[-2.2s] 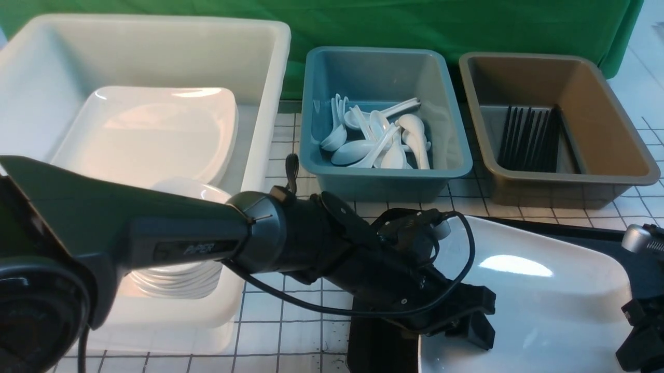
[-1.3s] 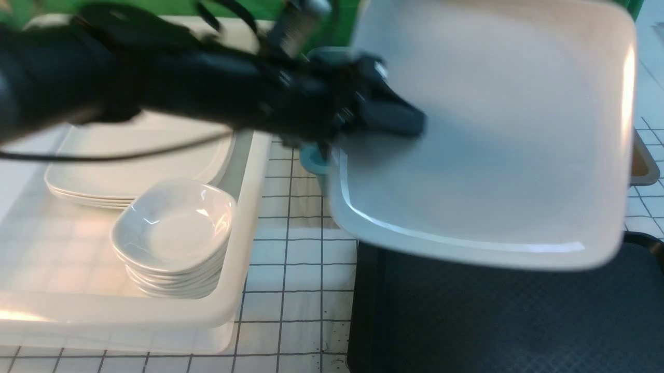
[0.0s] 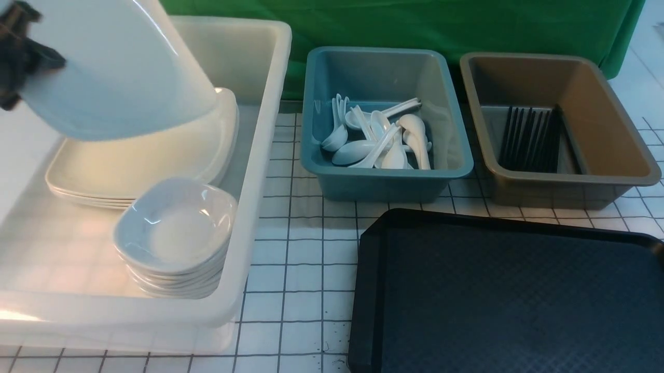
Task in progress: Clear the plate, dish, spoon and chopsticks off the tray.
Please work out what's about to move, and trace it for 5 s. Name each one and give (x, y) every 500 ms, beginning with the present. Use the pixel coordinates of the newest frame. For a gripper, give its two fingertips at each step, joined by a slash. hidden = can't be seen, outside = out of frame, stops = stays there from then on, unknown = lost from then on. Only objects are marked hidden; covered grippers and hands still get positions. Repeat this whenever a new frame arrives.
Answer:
large white square plate: (110, 62) (162, 116) (159, 130) (145, 140) (144, 139) (137, 136) (130, 143) (131, 142) (136, 142) (148, 144) (148, 144)
robot's left gripper: (43, 70)/(53, 54) (98, 133)/(110, 114) (79, 165)/(108, 142) (49, 171)/(58, 164) (127, 190)/(127, 190) (87, 179)/(87, 179) (47, 168)/(47, 168) (171, 144)/(172, 144) (208, 166)/(209, 166) (195, 173)/(195, 173) (136, 136)/(136, 136)
robot's right gripper: outside outside outside outside outside outside outside (663, 265)/outside (662, 266)/outside stops

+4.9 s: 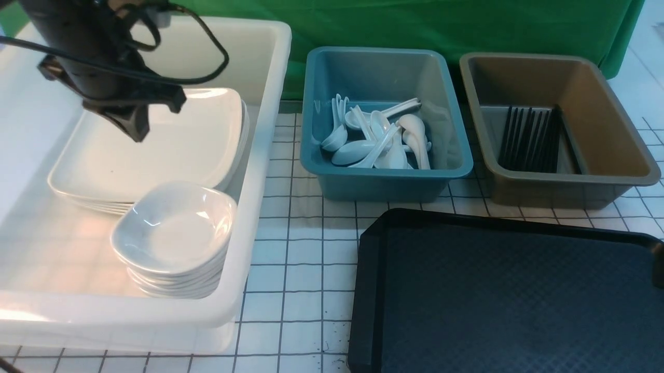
robot's left gripper: (144, 129)/(144, 129) (134, 148)/(134, 148) (24, 63)/(25, 64) (28, 91)/(28, 91) (29, 91)/(29, 91) (67, 79)/(68, 79) (86, 76)/(86, 77) (86, 79)/(87, 79) (87, 83)/(88, 83) (32, 70)/(34, 70) outside
robot's right gripper: (660, 270)/outside (644, 284)/(646, 285) (640, 347)/(642, 345) outside outside outside outside outside outside stops

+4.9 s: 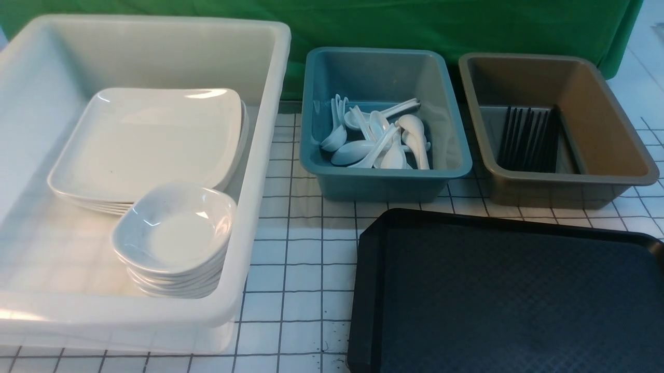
robot's left gripper: outside outside outside outside (20, 330)/(23, 330) stops

